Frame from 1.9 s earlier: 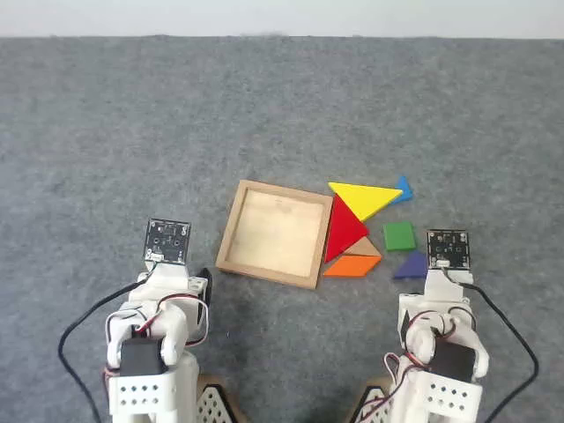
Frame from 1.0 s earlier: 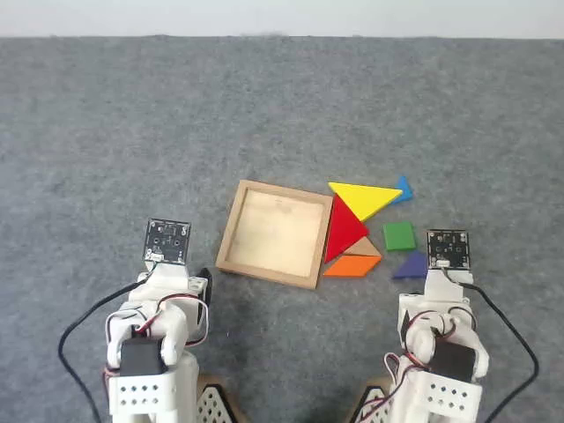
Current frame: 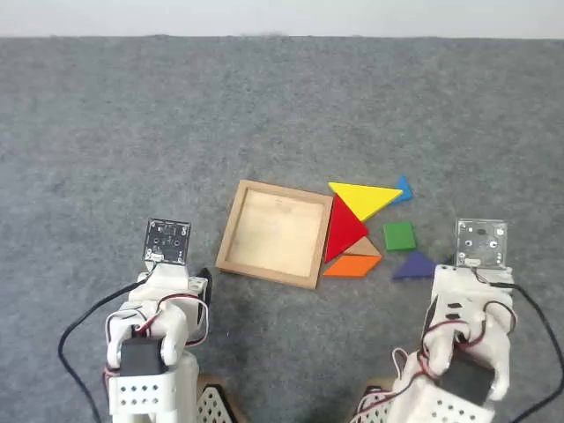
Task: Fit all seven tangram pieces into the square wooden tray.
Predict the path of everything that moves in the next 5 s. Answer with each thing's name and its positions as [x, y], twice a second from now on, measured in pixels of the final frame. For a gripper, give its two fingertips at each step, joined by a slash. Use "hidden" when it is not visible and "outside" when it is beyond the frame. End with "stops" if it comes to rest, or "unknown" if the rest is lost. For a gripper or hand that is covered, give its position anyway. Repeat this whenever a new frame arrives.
large red triangle: [344, 228] [344, 228] [344, 228] [347, 229] [365, 239] [371, 243] [373, 244] [375, 245] stops
large yellow triangle: [364, 198] [364, 198] hidden hidden hidden hidden hidden [380, 189] [382, 182] [383, 177] [383, 177]
green square: [399, 236] hidden hidden hidden hidden hidden hidden hidden hidden [411, 256] hidden
purple triangle: [415, 268] [415, 268] [415, 268] [415, 268] [421, 266] [424, 268] [426, 272] [427, 274] [430, 274] [431, 275] hidden
small tan triangle: [362, 249] [362, 249] [362, 249] [363, 249] [374, 263] [380, 268] [382, 271] stops
orange parallelogram: [352, 266] [352, 266] [352, 266] [352, 266] [363, 280] [367, 285] [368, 288] stops
right gripper: [454, 293]/[461, 294] [389, 213]/[398, 211] [338, 207]/[348, 204] [338, 214]/[347, 211] [357, 225]/[367, 223] [362, 232]/[372, 230] [364, 237]/[374, 236] [367, 240]/[378, 238] [374, 230]/[385, 229] [379, 225]/[389, 225] [378, 227]/[390, 229]

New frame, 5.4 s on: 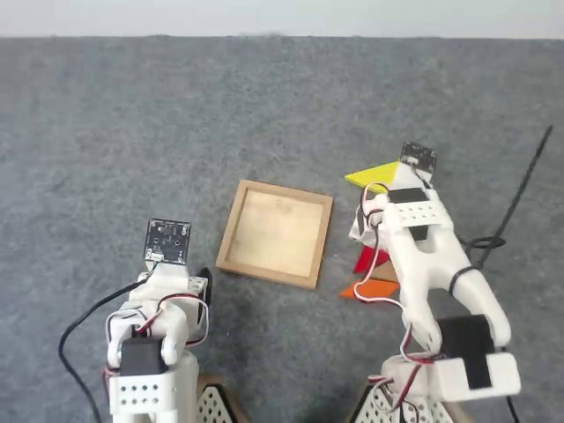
large red triangle: [378, 243] [376, 243] [379, 240] [382, 233] stops
right gripper: [375, 229]/[389, 234] [360, 233]/[385, 241] [366, 233]/[395, 236] [372, 229]/[405, 223] [373, 225]/[411, 212] [372, 224]/[411, 211] [371, 225]/[409, 213] [370, 222]/[408, 212] [369, 223]/[408, 214] [369, 231]/[410, 220] [370, 231]/[413, 220]

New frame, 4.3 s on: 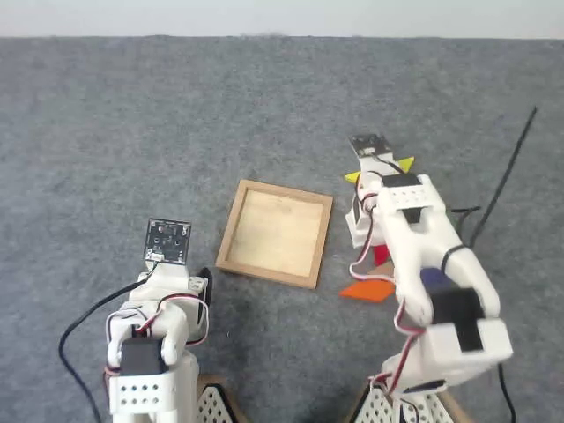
large red triangle: [384, 232] [384, 231] [383, 230] [383, 230] [383, 230] [379, 228] [373, 227] [371, 227] [369, 227] [365, 214] [361, 211]
right gripper: [368, 231]/[409, 220] [370, 231]/[412, 220] [371, 231]/[414, 220] [371, 230]/[411, 219] [370, 228]/[406, 217] [365, 224]/[397, 214] [353, 220]/[391, 207] [354, 222]/[389, 210] [356, 224]/[388, 213] [356, 225]/[382, 216] [354, 220]/[382, 212]

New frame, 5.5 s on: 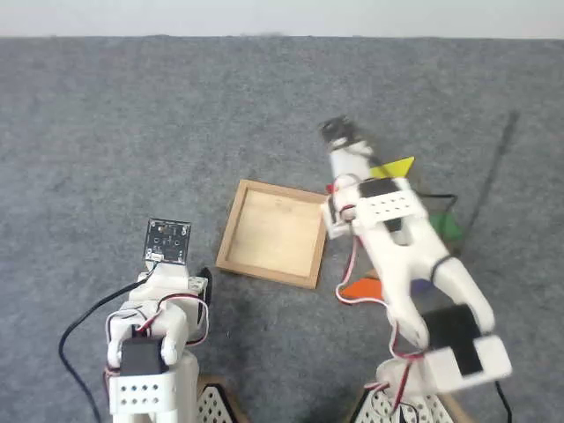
large red triangle: [360, 210] [357, 205] [358, 208] [360, 218] [365, 237] [370, 256] [348, 235] [297, 218] [276, 219] [289, 221] [290, 221]
orange parallelogram: [369, 290] [369, 290] [369, 290] [369, 291] [372, 299] [374, 308] stops
right gripper: [347, 220]/[381, 207] [343, 220]/[377, 205] [345, 216]/[374, 202] [350, 217]/[372, 205] [357, 226]/[373, 219] [364, 236]/[375, 233] [342, 212]/[351, 209] [290, 195]/[300, 191] [258, 188]/[271, 183] [245, 174]/[267, 164] [282, 203]/[302, 195]

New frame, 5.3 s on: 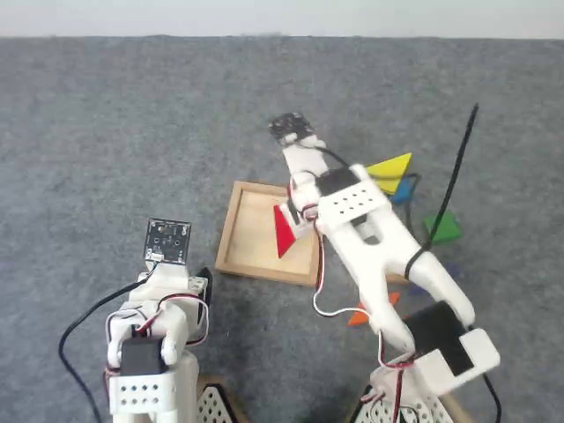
square wooden tray: [273, 233] [273, 233] [273, 233] [273, 233] [273, 233] [273, 233] [273, 233] [274, 237] [286, 249] [293, 254] [293, 254]
large red triangle: [291, 221] [291, 221] [292, 224] [287, 231] [288, 233] [285, 231] [285, 231] [287, 238] [306, 254] [315, 258] [315, 256]
right gripper: [305, 221]/[323, 213] [276, 208]/[291, 200] [274, 212]/[287, 204] [276, 230]/[287, 222] [311, 231]/[322, 225] [312, 220]/[322, 215] [276, 211]/[286, 204] [271, 222]/[280, 215] [293, 236]/[302, 229] [342, 218]/[351, 213] [383, 189]/[395, 189]

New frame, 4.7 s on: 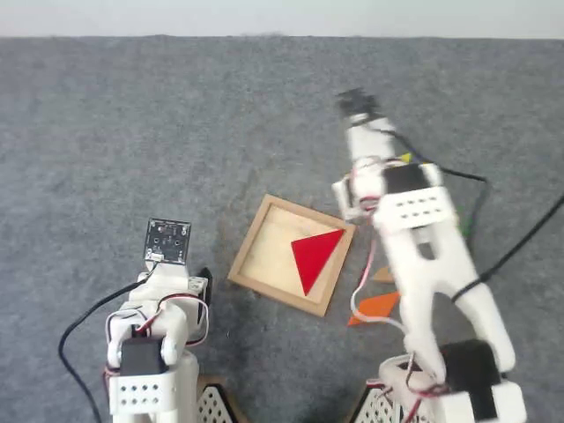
large yellow triangle: [383, 174] [383, 174] [381, 174] [379, 173] [377, 173] [376, 173] [378, 185] [376, 215] stops
small blue triangle: hidden hidden hidden hidden hidden [402, 194] hidden [421, 203] [426, 202] hidden hidden
right gripper: [368, 202]/[377, 199] [378, 185]/[392, 187] [374, 176]/[389, 181] [371, 169]/[386, 177] [369, 161]/[383, 172] [367, 162]/[380, 172] [377, 171]/[389, 179] [382, 196]/[394, 199] [388, 182]/[400, 187] [378, 191]/[392, 197] [368, 220]/[384, 226]

